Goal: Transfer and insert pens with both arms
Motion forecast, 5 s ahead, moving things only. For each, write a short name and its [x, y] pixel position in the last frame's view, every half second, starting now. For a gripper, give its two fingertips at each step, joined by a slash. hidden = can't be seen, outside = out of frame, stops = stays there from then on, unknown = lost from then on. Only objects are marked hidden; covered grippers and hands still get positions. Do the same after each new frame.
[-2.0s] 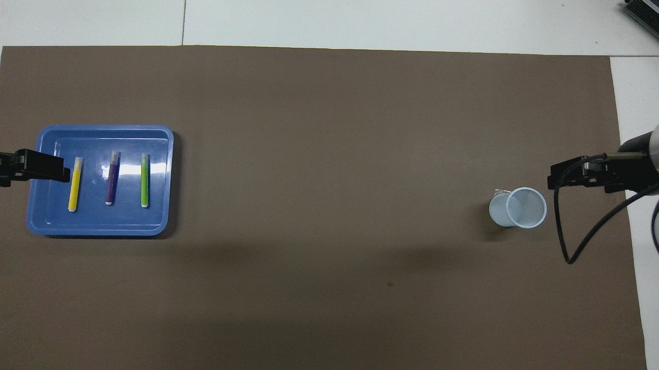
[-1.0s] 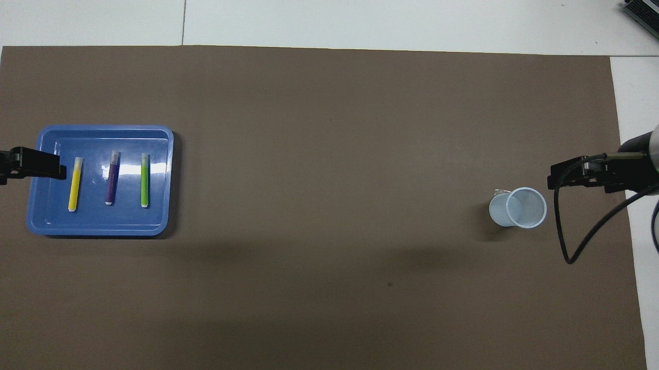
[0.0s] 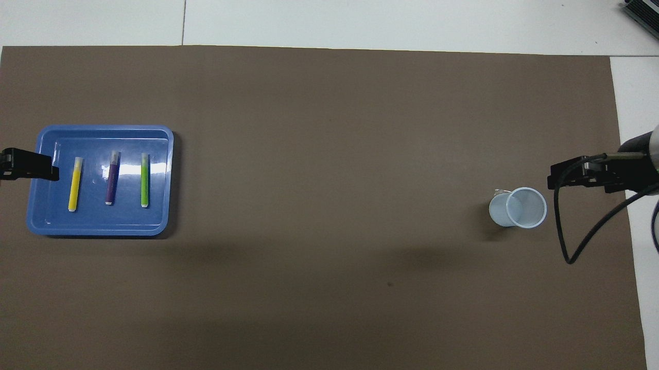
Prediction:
robot's left gripper: [52, 174]/outside [59, 175]/[5, 183] [83, 190]/[32, 199] [105, 195]/[59, 203] [127, 190]/[85, 196] [143, 181]/[104, 187] [153, 177]/[117, 182] [159, 175]/[124, 180] [160, 173]/[130, 178] [150, 170]/[139, 172] [148, 170]/[142, 171]

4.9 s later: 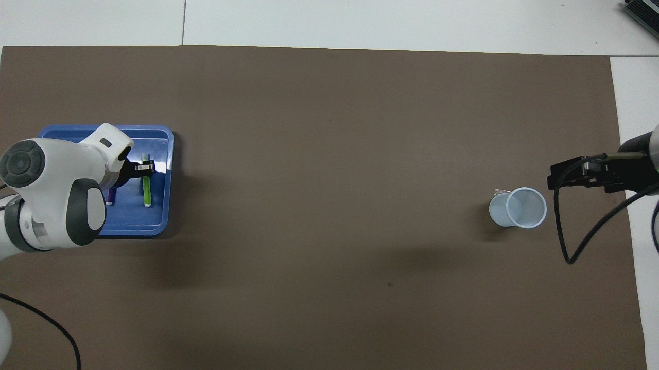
green pen: [146, 180] [143, 179] [135, 173] [144, 170] [166, 168] [199, 165] [208, 174] [226, 192] [243, 214] [254, 221] [257, 221]
robot's left gripper: [148, 170]/[142, 171] [146, 169]/[139, 170] [138, 162]/[131, 164] [144, 156]/[138, 159] [173, 154]/[168, 160] [194, 155]/[191, 163] [214, 174]/[212, 183] [231, 190]/[230, 199] [240, 207]/[239, 216] [255, 213]/[254, 222] [255, 213]/[255, 222]
robot's right gripper: [606, 186]/[552, 183] [606, 186]/[552, 183] [606, 186]/[552, 183] [606, 186]/[552, 183] [580, 186]/[525, 188] [538, 204]/[487, 212] [489, 228]/[441, 240] [412, 241]/[366, 237] [353, 236]/[310, 221] [300, 243]/[257, 229] [291, 235]/[253, 220]

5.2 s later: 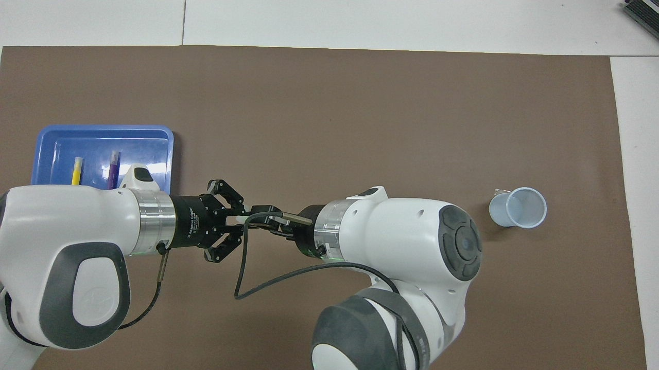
green pen: [257, 221] [258, 221] [258, 220] [258, 220] hidden hidden [513, 202] [520, 202] [531, 203] [524, 207] [517, 212]
robot's left gripper: [255, 213]/[255, 222] [255, 212]/[254, 222] [255, 212]/[255, 222] [254, 207]/[254, 225] [250, 198]/[248, 234] [226, 211]/[212, 236] [166, 214]/[143, 227] [113, 217]/[86, 221] [103, 198]/[77, 200] [111, 184]/[86, 186] [115, 175]/[91, 176]
robot's right gripper: [288, 233]/[252, 220] [276, 228]/[259, 221] [271, 225]/[263, 222] [277, 221]/[268, 218] [327, 229]/[318, 229] [437, 237]/[429, 242] [511, 207]/[506, 214] [527, 201]/[525, 209] [534, 201]/[532, 208] [537, 197]/[530, 219] [519, 187]/[504, 224]

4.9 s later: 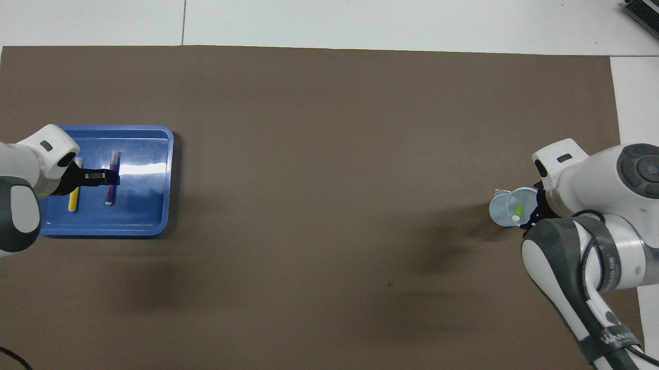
purple pen: [112, 179] [112, 179] [112, 179] [112, 179] [112, 179] [112, 182] [116, 188] [133, 188] [162, 182] [176, 198] [181, 216]
robot's left gripper: [116, 176]/[92, 177] [116, 167]/[93, 168] [121, 165]/[99, 166] [116, 162]/[107, 163] [115, 162]/[108, 162] [116, 166]/[110, 166] [117, 170]/[110, 172] [135, 173]/[130, 177] [165, 172]/[162, 179] [175, 192]/[173, 200] [181, 211]/[181, 220]
robot's right gripper: [524, 187]/[510, 225] [471, 194]/[450, 229] [402, 224]/[364, 243] [356, 238]/[314, 239] [302, 242]/[263, 225] [280, 246]/[246, 221] [265, 256]/[229, 233] [265, 255]/[230, 232] [244, 250]/[208, 226] [241, 229]/[207, 203] [222, 214]/[187, 186]

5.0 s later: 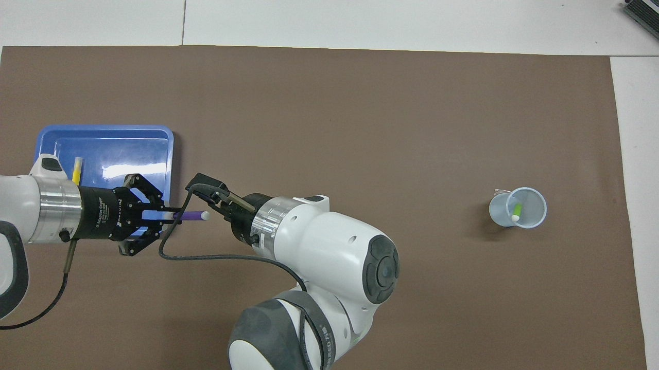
purple pen: [181, 216] [190, 227] [193, 231] [196, 231] [197, 231] [196, 233] [203, 234] [256, 233] [337, 233] hidden hidden
robot's left gripper: [182, 211]/[181, 220] [194, 223]/[194, 232] [192, 224]/[192, 233] [192, 225]/[192, 233] [192, 225]/[192, 233] [193, 226]/[194, 235] [194, 227]/[194, 236] [188, 212]/[190, 248] [175, 222]/[164, 248] [127, 236]/[103, 248] [82, 244]/[55, 247]
robot's right gripper: [222, 214]/[187, 187] [213, 226]/[176, 201] [207, 231]/[179, 213] [211, 242]/[189, 232] [226, 235]/[200, 223] [214, 235]/[202, 230] [212, 234]/[203, 230] [250, 226]/[242, 223] [351, 233]/[342, 234] [462, 210]/[457, 217] [505, 176]/[503, 185]

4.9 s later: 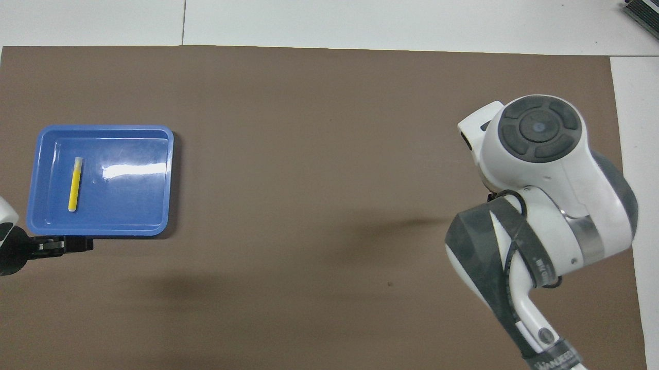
yellow pen: [75, 185] [75, 185] [75, 185] [75, 185] [75, 185] [75, 185] [75, 185] [73, 184] [75, 187] [81, 184] [90, 184]
robot's left gripper: [88, 243]/[61, 247] [73, 234]/[46, 235] [65, 214]/[38, 214] [68, 200]/[43, 199] [75, 186]/[51, 184] [81, 176]/[58, 174] [83, 172]/[68, 171] [77, 171]/[70, 170] [79, 176]/[72, 176] [82, 171]/[75, 172] [93, 168]/[86, 172]
robot's right gripper: [498, 180]/[496, 188] [526, 181]/[523, 189] [525, 192]/[522, 200] [526, 200]/[523, 208] [522, 192]/[513, 219] [466, 208]/[448, 232] [406, 225]/[372, 242] [352, 229]/[309, 229] [312, 244]/[270, 228] [286, 253]/[247, 230] [272, 256]/[234, 230]

